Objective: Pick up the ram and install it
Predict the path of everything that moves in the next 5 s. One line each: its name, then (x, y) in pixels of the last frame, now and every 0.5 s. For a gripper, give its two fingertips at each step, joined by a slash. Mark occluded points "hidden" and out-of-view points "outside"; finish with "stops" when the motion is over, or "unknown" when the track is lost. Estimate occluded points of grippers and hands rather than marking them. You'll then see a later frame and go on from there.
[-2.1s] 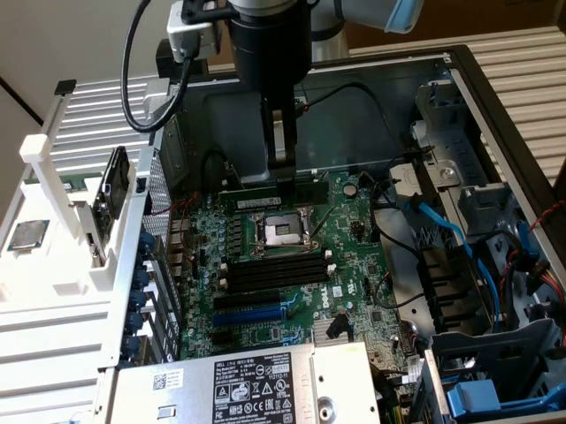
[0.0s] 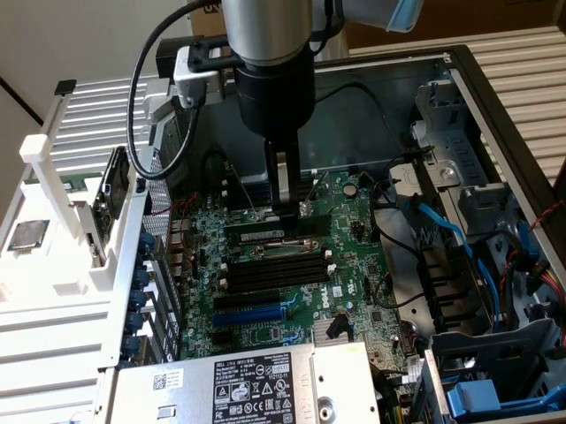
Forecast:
green RAM stick: (278, 231) (278, 233) (278, 235) (278, 237) (278, 239) (278, 240) (278, 242) (278, 244) (278, 246) (278, 248) (278, 250)
black robot gripper: (290, 229)/(289, 223) (290, 231)/(289, 225) (290, 233)/(289, 227) (290, 235)/(289, 229) (290, 237)/(289, 230) (290, 238)/(289, 232) (291, 241)/(290, 234) (291, 242)/(290, 236) (291, 244)/(290, 238) (291, 246)/(290, 240) (291, 249)/(290, 243)

